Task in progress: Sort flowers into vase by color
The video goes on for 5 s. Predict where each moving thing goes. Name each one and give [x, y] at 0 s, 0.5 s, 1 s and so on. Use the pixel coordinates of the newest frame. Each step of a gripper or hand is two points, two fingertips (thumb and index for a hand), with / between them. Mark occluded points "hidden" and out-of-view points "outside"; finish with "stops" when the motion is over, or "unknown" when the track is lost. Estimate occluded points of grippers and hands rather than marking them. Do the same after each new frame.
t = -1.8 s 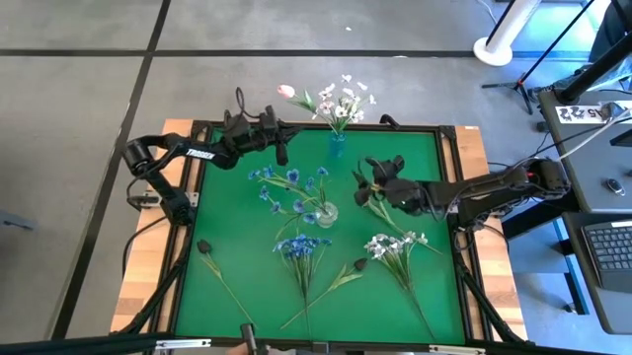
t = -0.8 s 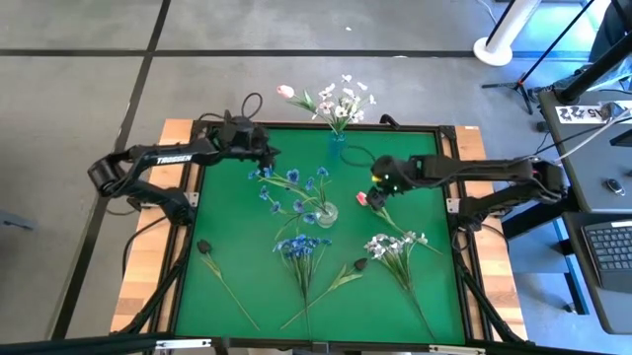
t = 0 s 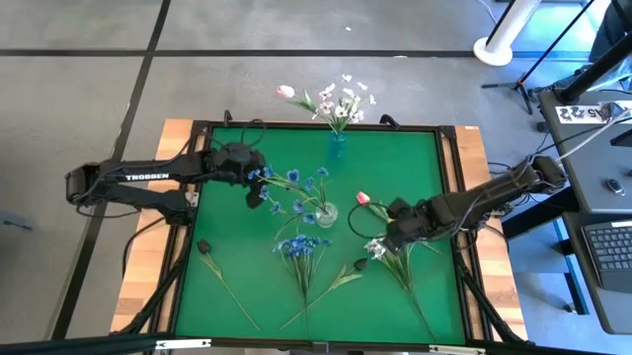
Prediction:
dense blue flower bunch: [302, 268] [302, 268] [302, 268] [302, 268] [302, 268] [302, 268] [302, 268] [302, 268] [300, 266] [303, 268] [324, 260]
robot's left gripper: [276, 181]/[276, 181] [277, 181]/[277, 181] [276, 181]/[276, 181] [270, 192]/[270, 192] [258, 204]/[258, 204] [262, 232]/[262, 232] [267, 250]/[267, 250] stops
robot's right gripper: [391, 237]/[402, 225] [385, 226]/[396, 214] [370, 226]/[379, 213] [365, 245]/[372, 231] [345, 251]/[351, 236] [324, 285]/[332, 271] [310, 279]/[320, 269] [307, 269]/[316, 260] [307, 265]/[307, 265] [313, 273]/[313, 273] [344, 271]/[344, 271]

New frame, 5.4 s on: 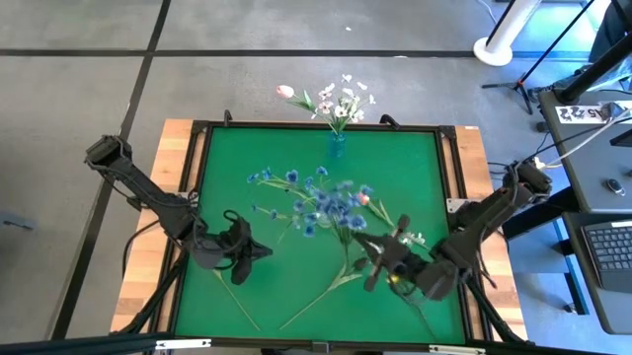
dense blue flower bunch: [339, 218] [331, 179] [341, 167] [343, 163] [339, 166] [335, 173] [330, 180] [326, 182] [322, 179] stops
robot's left gripper: [272, 254]/[272, 254] [272, 256]/[272, 256] [272, 256]/[272, 256] [272, 256]/[272, 256] [272, 255]/[272, 255] [272, 255]/[272, 255] [272, 255]/[272, 255] [271, 257]/[271, 257] [261, 277]/[261, 277] [248, 295]/[248, 295] [226, 299]/[226, 299]
robot's right gripper: [352, 231]/[352, 231] [337, 196]/[337, 196] [349, 188]/[349, 188] [351, 176]/[351, 176] [348, 178]/[348, 178] [341, 179]/[341, 179] [334, 196]/[336, 192] [349, 215]/[359, 198] [369, 259]/[376, 234] stops

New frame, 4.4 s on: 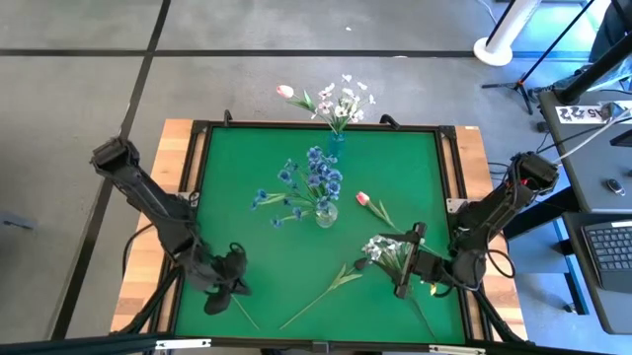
black tulip: [221, 277] [221, 277] [221, 277] [221, 277] [221, 277] [221, 277] [222, 277] [233, 268] [250, 254] [261, 242] [271, 231]
robot's left gripper: [250, 294]/[250, 294] [230, 299]/[230, 299] [207, 283]/[207, 283] [225, 269]/[225, 269] [215, 279]/[221, 280] [209, 273]/[220, 274] [213, 274]/[224, 274] [220, 267]/[226, 268] [245, 252]/[245, 252] [280, 247]/[280, 247] [285, 221]/[285, 221]
robot's right gripper: [372, 261]/[379, 236] [371, 261]/[379, 236] [371, 267]/[377, 241] [369, 267]/[375, 242] [366, 263]/[373, 239] [363, 264]/[368, 240] [363, 267]/[367, 243] [363, 267]/[367, 243] [363, 260]/[369, 236] stops

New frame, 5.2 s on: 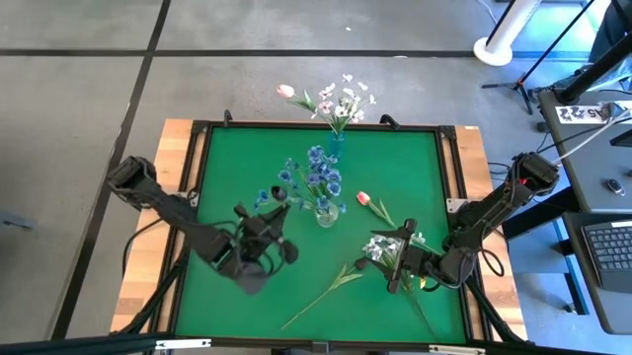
sparse blue flower sprig: [299, 195] [303, 195] [312, 190] [318, 190] [316, 196] [317, 191] [316, 186] [317, 188] [316, 189] [310, 189] [308, 189]
black tulip: [276, 219] [299, 192] [309, 194] [328, 189] [325, 202] [324, 205] [325, 202] [325, 206] [320, 210] [314, 217] [307, 222]
robot's left gripper: [289, 204]/[289, 204] [313, 189]/[313, 189] [321, 185]/[321, 185] [337, 179]/[337, 179] [336, 192]/[336, 192] [331, 195]/[331, 195] [331, 190]/[331, 190] [333, 194]/[333, 194] [328, 201]/[329, 203] [319, 200]/[326, 208] [305, 211]/[315, 222]

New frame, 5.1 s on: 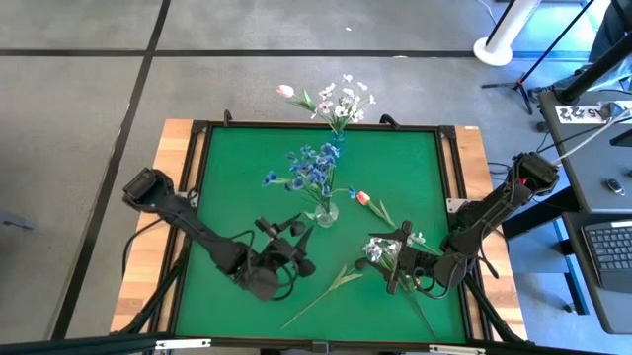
white flower bunch: [400, 267] [400, 267] [400, 267] [400, 267] [400, 267] [400, 267] [400, 267] [400, 268] [387, 274] [396, 244] [405, 214]
black tulip with spread leaves: [332, 288] [332, 288] [332, 288] [332, 288] [332, 288] [332, 288] [332, 288] [332, 289] [324, 300] stops
robot's left gripper: [302, 215]/[313, 227] [293, 270]/[298, 285] [293, 278]/[298, 291] [296, 275]/[300, 287] [297, 273]/[301, 286] [296, 275]/[300, 288] [296, 275]/[300, 288] [296, 275]/[300, 288] [296, 275]/[300, 288] [296, 275]/[300, 288] [293, 266]/[297, 278]
robot's right gripper: [362, 259]/[368, 235] [362, 252]/[369, 229] [372, 234]/[381, 217] [382, 222]/[393, 207] [390, 243]/[400, 228] [402, 275]/[412, 258] [406, 296]/[418, 280] [414, 302]/[422, 291] [413, 293]/[414, 292] [406, 276]/[406, 275] [399, 236]/[399, 236]

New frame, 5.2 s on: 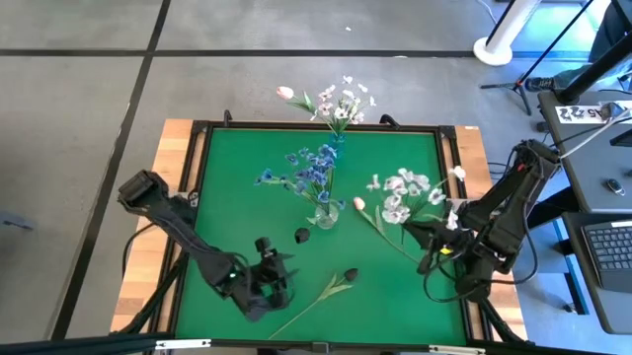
white flower bunch: [409, 202] [396, 187] [380, 173] [367, 164] [377, 125] [384, 102] [384, 101] [382, 102] [378, 104] [375, 106] [373, 107]
human hand: outside outside outside outside outside [251, 344]/[241, 342] [276, 338]/[267, 330] [288, 334]/[279, 326] [290, 335]/[284, 326] [293, 335]/[288, 325] [294, 335]/[290, 324]
robot's left gripper: [295, 256]/[299, 269] [271, 219]/[274, 228] [237, 128]/[244, 136] [270, 122]/[274, 129] [272, 130]/[276, 135] [297, 133]/[302, 141] [318, 135]/[323, 145] [328, 135]/[331, 145] [332, 134]/[335, 145] stops
robot's right gripper: [401, 222]/[401, 222] [394, 204]/[394, 204] [384, 187]/[384, 187] [361, 173]/[361, 173] [373, 144]/[373, 144] [381, 122]/[381, 122] [379, 124]/[379, 124] [378, 125]/[378, 125] [377, 128]/[377, 128] [375, 130]/[375, 130] [373, 133]/[373, 133]

